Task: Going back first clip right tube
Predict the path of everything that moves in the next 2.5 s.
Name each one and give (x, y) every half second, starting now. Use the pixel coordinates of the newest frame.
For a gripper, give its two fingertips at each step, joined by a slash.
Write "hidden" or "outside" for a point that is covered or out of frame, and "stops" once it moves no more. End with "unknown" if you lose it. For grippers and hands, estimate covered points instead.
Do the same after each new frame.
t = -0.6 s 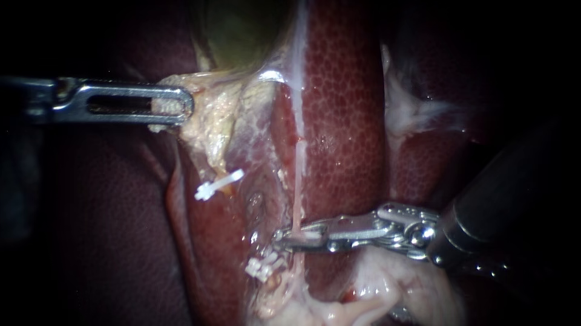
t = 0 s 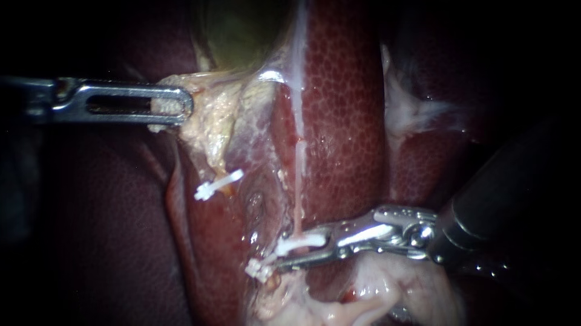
gallbladder with pale neck tissue: (227, 72) (227, 72) (227, 72) (229, 74) (236, 74) (244, 73)
left gripper: (192, 106)/(188, 110) (192, 106)/(188, 110) (192, 106)/(188, 110) (197, 108)/(193, 112) (218, 116)/(213, 121) (246, 129)/(241, 133)
right gripper: (273, 266)/(282, 236) (285, 256)/(289, 215) (324, 233)/(324, 184) (349, 216)/(346, 162) stops

